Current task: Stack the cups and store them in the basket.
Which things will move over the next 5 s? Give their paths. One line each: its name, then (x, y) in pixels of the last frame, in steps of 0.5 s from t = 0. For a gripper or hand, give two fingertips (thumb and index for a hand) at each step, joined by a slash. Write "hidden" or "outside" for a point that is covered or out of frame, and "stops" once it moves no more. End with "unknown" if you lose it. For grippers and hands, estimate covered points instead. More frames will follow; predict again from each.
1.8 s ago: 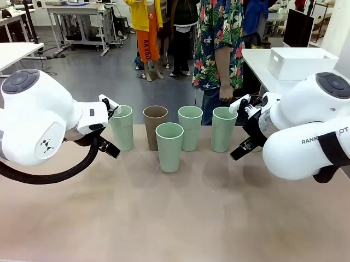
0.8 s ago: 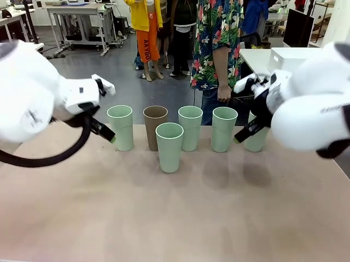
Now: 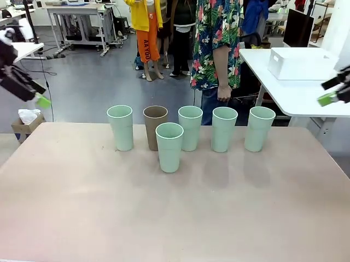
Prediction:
hand on the left: (229, 99)/(226, 100) (229, 99)/(226, 100) (230, 99)/(226, 100) (229, 99)/(226, 100) (228, 98)/(225, 99) (219, 96)/(216, 97) (203, 96)/(199, 98) (186, 103)/(181, 105) (161, 110)/(157, 112) (153, 109)/(149, 111) (150, 108)/(146, 109)
hand on the right: outside outside outside outside outside outside outside outside (218, 104)/(221, 106) (215, 104)/(217, 106) (210, 104)/(212, 106)
robot's left gripper: (47, 106)/(44, 93) outside/(5, 96) outside/(0, 98) outside/(0, 94) stops
robot's right gripper: (324, 90)/(321, 103) outside outside stops

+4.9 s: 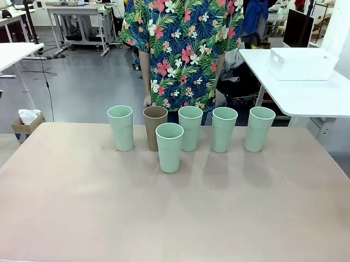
robot's left gripper: outside/(0, 94) outside/(0, 94) outside/(0, 94) outside/(0, 94) outside/(9, 92) (32, 101)/(45, 90) (49, 103)/(60, 91) (61, 111)/(69, 98) (62, 111)/(70, 99) (84, 127)/(91, 115) (94, 137)/(101, 125)
robot's right gripper: outside outside outside outside (349, 99)/outside (323, 93)/(337, 104) (315, 106)/(325, 116) (315, 106)/(325, 115) (315, 107)/(325, 116) (292, 113)/(298, 122) (276, 123)/(280, 132)

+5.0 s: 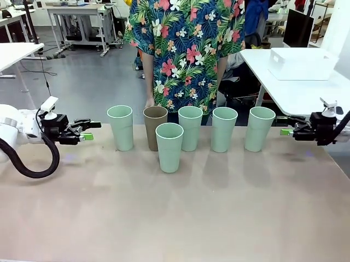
robot's left gripper: (94, 137)/(101, 125) (99, 137)/(105, 125) (106, 135)/(110, 122) (109, 135)/(113, 122) (114, 133)/(117, 121) (119, 134)/(122, 121) (123, 135)/(125, 122) (126, 136)/(128, 123) (128, 135)/(130, 124) (131, 135)/(133, 125) (131, 135)/(134, 125)
robot's right gripper: (276, 123)/(280, 132) (271, 124)/(275, 133) (266, 125)/(270, 134) (266, 124)/(269, 134) (265, 125)/(269, 134) (260, 126)/(264, 135) (258, 127)/(262, 136) (254, 128)/(258, 136) (250, 128)/(254, 136) (247, 127)/(252, 136) (245, 127)/(250, 135)

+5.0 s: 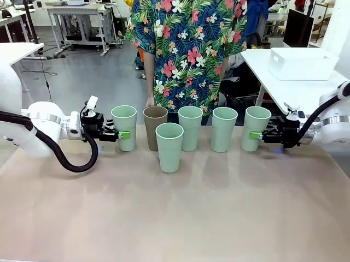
light green plastic cup: (125, 128) (124, 128) (124, 128) (120, 123) (106, 114) (91, 120) (86, 131) (81, 134) (78, 134) stops
light green plastic cup: (255, 128) (254, 128) (254, 128) (258, 123) (265, 115) (273, 123) (279, 138) (281, 142) stops
robot's left gripper: (131, 135)/(134, 125) (133, 134)/(135, 126) (130, 133)/(133, 124) (129, 132)/(131, 123) (114, 117)/(117, 106) (97, 130)/(102, 117) (96, 141)/(101, 128) (89, 143)/(93, 129) stops
robot's right gripper: (245, 127)/(250, 135) (243, 127)/(246, 133) (245, 127)/(249, 134) (246, 125)/(250, 132) (255, 107)/(259, 116) (259, 122)/(263, 133) (264, 135)/(269, 147) (265, 139)/(270, 152) stops

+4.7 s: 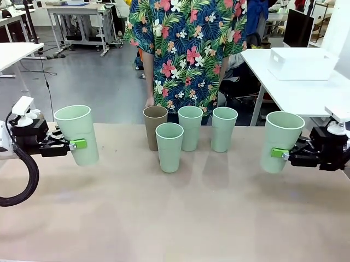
brown plastic cup: (156, 128) (156, 128) (156, 128) (152, 117) (126, 83) (79, 55) (76, 91) (73, 120) stops
light green plastic cup: (223, 129) (223, 129) (223, 129) (228, 118) (252, 86) (291, 67) (287, 100) (284, 126) stops
light green plastic cup: (170, 147) (170, 147) (170, 147) (170, 147) (170, 147) (170, 147) (170, 147) (170, 147) (170, 147) (170, 147) (156, 118)
light green plastic cup: (190, 128) (190, 128) (190, 128) (190, 128) (190, 128) (190, 128) (190, 128) (190, 128) (190, 128) (190, 128) (212, 97)
hand on the left: (154, 109)/(150, 111) (160, 106)/(142, 115) (166, 103)/(135, 118) (162, 96)/(134, 112) (140, 66)/(107, 72) (101, 38)/(53, 34) (96, 75)/(48, 63) (93, 102)/(43, 84) (157, 108)/(126, 120) (172, 119)/(157, 139) (164, 93)/(140, 109)
hand on the right: outside outside (209, 108)/(241, 120) (219, 96)/(246, 109) (242, 62)/(274, 70) (272, 43)/(321, 35) (268, 78)/(318, 67) (263, 105)/(316, 92) (201, 95)/(233, 108) (187, 103)/(200, 120) (208, 72)/(228, 87)

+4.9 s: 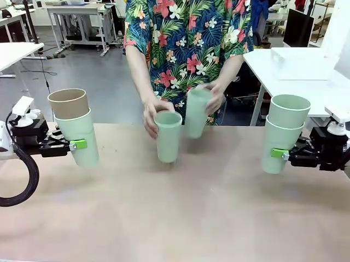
light green plastic cup: (168, 136) (109, 48) (49, 56) (60, 83) (68, 105) stops
light green plastic cup: (197, 112) (272, 35) (303, 67) (295, 91) (289, 110) stops
hand on the left: (173, 110)/(155, 130) (125, 25)/(79, 26) (72, 33)/(17, 9) (82, 60)/(28, 42) (98, 85)/(54, 75) (139, 100)/(134, 104) (153, 113)/(150, 115) (151, 113)/(147, 116) (149, 114)/(145, 116) (153, 114)/(149, 116) (160, 115)/(155, 117)
hand on the right: (197, 87)/(209, 106) (254, 10)/(302, 11) (282, 41)/(340, 13) (272, 65)/(335, 43) (256, 88)/(311, 76) (225, 108)/(230, 112) (212, 113)/(215, 114) (214, 111)/(217, 112) (213, 110)/(215, 112) outside outside

